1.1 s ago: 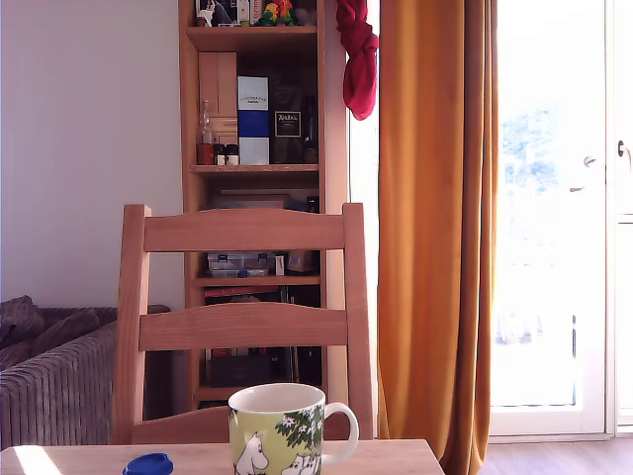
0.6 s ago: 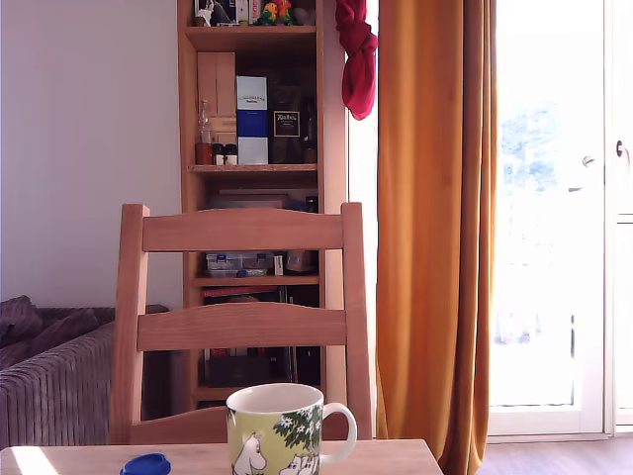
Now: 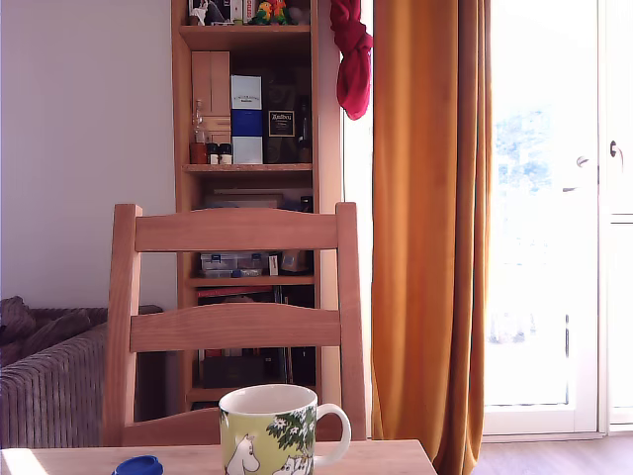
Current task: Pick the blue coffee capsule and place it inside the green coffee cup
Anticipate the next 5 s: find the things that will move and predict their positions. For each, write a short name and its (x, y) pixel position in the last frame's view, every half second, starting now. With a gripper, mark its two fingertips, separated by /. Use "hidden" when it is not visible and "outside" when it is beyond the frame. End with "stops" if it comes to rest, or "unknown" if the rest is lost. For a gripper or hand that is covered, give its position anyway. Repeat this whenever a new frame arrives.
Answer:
blue coffee capsule: (139, 473) (139, 473) (139, 473) (139, 473) (139, 473) (140, 473) (141, 473) (157, 460) (180, 401) (240, 292) (272, 311)
black robot gripper: outside (33, 278)/(22, 289) (61, 385)/(51, 395) (134, 424)/(90, 424) (161, 463)/(112, 460) (160, 473)/(121, 471) (154, 473)/(127, 473) (160, 464)/(150, 464) (183, 411)/(173, 411) (244, 299)/(233, 307) (277, 318)/(264, 326)

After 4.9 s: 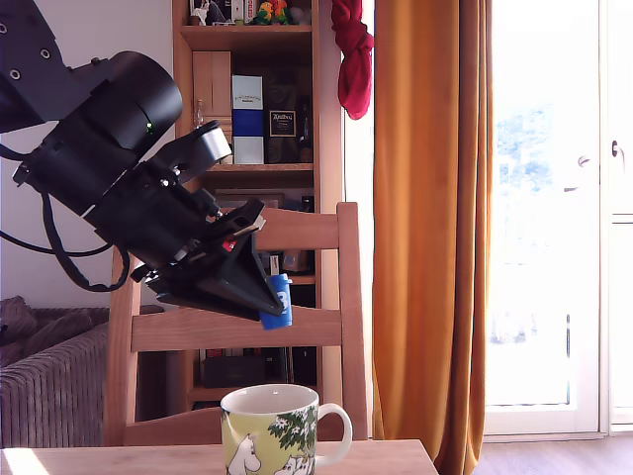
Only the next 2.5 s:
blue coffee capsule: (275, 302) (262, 346) (255, 374) (254, 390) hidden hidden
black robot gripper: (279, 309)/(266, 318) (267, 353)/(254, 359) (260, 380)/(244, 387) (249, 379)/(228, 386) (207, 346)/(193, 350) (174, 319)/(165, 321)

